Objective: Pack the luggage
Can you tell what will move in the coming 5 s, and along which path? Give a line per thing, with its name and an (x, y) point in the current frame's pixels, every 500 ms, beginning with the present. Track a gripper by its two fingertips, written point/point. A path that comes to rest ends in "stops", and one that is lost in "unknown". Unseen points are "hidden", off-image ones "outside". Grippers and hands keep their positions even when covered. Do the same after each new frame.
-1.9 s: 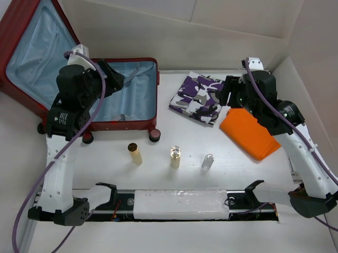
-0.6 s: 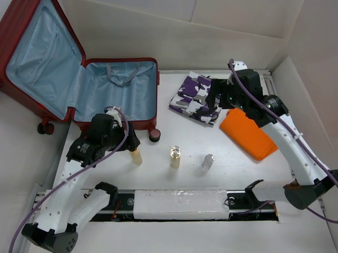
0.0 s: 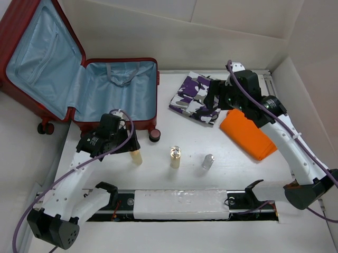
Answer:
frosted yellow bottle with dark gold cap: (135, 154) (135, 153) (135, 147) (140, 122) (145, 96) (149, 75) (148, 82) (147, 91) (146, 98) stops
robot's left gripper: (125, 149)/(139, 147) (128, 150)/(139, 148) (127, 136)/(136, 135) (133, 76)/(141, 74) (140, 76)/(148, 74) (144, 72)/(151, 70) (142, 72)/(149, 70) (145, 95)/(151, 94) (141, 101)/(151, 99) (150, 93)/(168, 94) (163, 137)/(180, 143)
robot's right gripper: (205, 100)/(223, 100) (205, 101)/(223, 101) (205, 101)/(222, 101) (204, 102)/(221, 101) (206, 105)/(223, 103) (206, 108)/(223, 106) (205, 113)/(222, 111) (205, 115)/(223, 114) (209, 114)/(227, 113) (209, 114)/(227, 113) (211, 110)/(229, 110)

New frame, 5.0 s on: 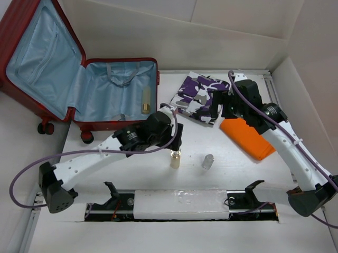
cream bottle with shiny gold cap: (175, 157) hidden (175, 157) (167, 139) (158, 121) (128, 96) (115, 105) (120, 101) (121, 99) (122, 97) (123, 96)
robot's left gripper: (164, 137)/(181, 143) (167, 156)/(182, 164) (168, 151)/(183, 157) (173, 150)/(181, 152) (157, 123)/(166, 123) (120, 89)/(129, 86) (109, 96)/(117, 94) (115, 93)/(122, 91) (115, 90)/(124, 88) (121, 97)/(128, 94) (119, 67)/(136, 63)
robot's right gripper: (211, 110)/(229, 110) (210, 110)/(229, 110) (211, 112)/(227, 111) (212, 112)/(225, 111) (212, 111)/(226, 111) (208, 111)/(221, 109) (205, 113)/(218, 111) (205, 113)/(218, 112) (206, 111)/(220, 110) (210, 112)/(225, 112) (210, 111)/(227, 111)

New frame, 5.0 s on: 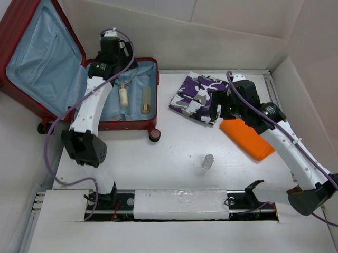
small clear bottle: (208, 162) (208, 162) (208, 162) (208, 162) (168, 138) (128, 114) (97, 101) (95, 105) (93, 108) stops
robot's left gripper: (120, 67)/(136, 63) (192, 133)/(206, 143) (205, 150)/(217, 161) (206, 155)/(214, 162) (198, 149)/(204, 154) (133, 87)/(141, 85) (88, 101)/(94, 97) (88, 103)/(96, 98) (93, 88)/(106, 79) (145, 98)/(148, 97) (176, 102)/(178, 102)
robot's right gripper: (210, 111)/(227, 111) (237, 95)/(255, 100) (235, 101)/(253, 107) (236, 103)/(254, 109) (235, 104)/(253, 109) (224, 109)/(240, 112) (217, 115)/(232, 117) (216, 115)/(232, 117) (214, 113)/(231, 115) (225, 111)/(225, 111) (225, 107)/(225, 107)

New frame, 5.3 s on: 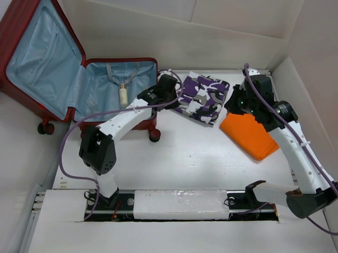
small clear bottle: (93, 108) hidden (93, 108) (94, 108) (95, 107) (95, 106) (94, 107) (93, 107) (93, 105) (95, 101) (97, 94)
robot's left gripper: (176, 103)/(178, 103) (101, 104)/(102, 102) (79, 113)/(80, 112) (85, 117)/(85, 116) (87, 109)/(88, 108) (93, 88)/(93, 87) (84, 94)/(90, 87) (86, 109)/(94, 102) (87, 104)/(92, 100) (88, 96)/(91, 93) (95, 85)/(102, 80)
robot's right gripper: (226, 105)/(226, 105) (224, 109)/(224, 109) (215, 117)/(215, 117) (212, 118)/(212, 118) (210, 119)/(210, 119) (205, 122)/(205, 122) (202, 124)/(204, 124) (197, 125)/(205, 124) (197, 125)/(205, 125) (197, 126)/(204, 125) (195, 127)/(202, 126)

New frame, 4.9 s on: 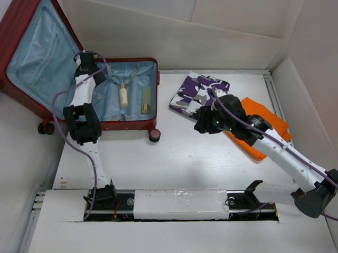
small clear bottle: (97, 94) (97, 94) (97, 98) (95, 104) (93, 109) (97, 103) (98, 105) (99, 107) stops
robot's left gripper: (95, 86)/(102, 81) (94, 85)/(101, 80) (95, 84)/(99, 81) (88, 99)/(93, 96) (88, 104)/(92, 102) (94, 97)/(103, 91) (127, 67)/(139, 62) (196, 111)/(208, 106) (192, 126)/(200, 118) (192, 120)/(198, 110) (197, 113)/(198, 111)
robot's right gripper: (195, 127)/(203, 126) (194, 126)/(202, 125) (196, 126)/(204, 125) (195, 126)/(203, 125) (194, 128)/(201, 127) (195, 129)/(203, 127) (202, 114)/(208, 114) (232, 90)/(248, 92) (223, 111)/(240, 112) (226, 120)/(242, 118) (229, 124)/(245, 121)

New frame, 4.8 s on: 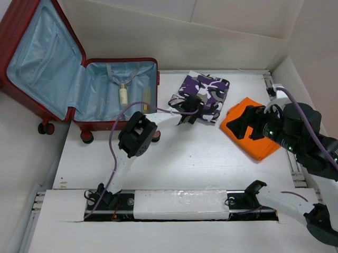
folded purple camouflage garment: (200, 97) (200, 94) (198, 78) (149, 69) (133, 79) (121, 95) stops
folded orange cloth: (255, 129) (255, 129) (255, 129) (255, 129) (255, 129) (255, 129) (255, 129) (255, 129) (256, 129) (247, 125) (221, 117)
robot's left gripper: (195, 117)/(200, 108) (194, 110)/(195, 108) (195, 76)/(196, 75) (130, 56)/(131, 55) (105, 74)/(106, 73) (93, 93)/(96, 90) (114, 75)/(126, 68) (222, 128)/(235, 130) (229, 133)/(240, 132) (227, 129)/(228, 129) (182, 112)/(191, 109)
robot's right gripper: (227, 122)/(244, 120) (232, 125)/(248, 122) (230, 122)/(246, 119) (220, 113)/(237, 111) (212, 107)/(229, 105) (211, 106)/(228, 105) (210, 102)/(228, 102) (237, 84)/(245, 86) (227, 94)/(240, 96) (223, 99)/(236, 100) (220, 101)/(233, 102)

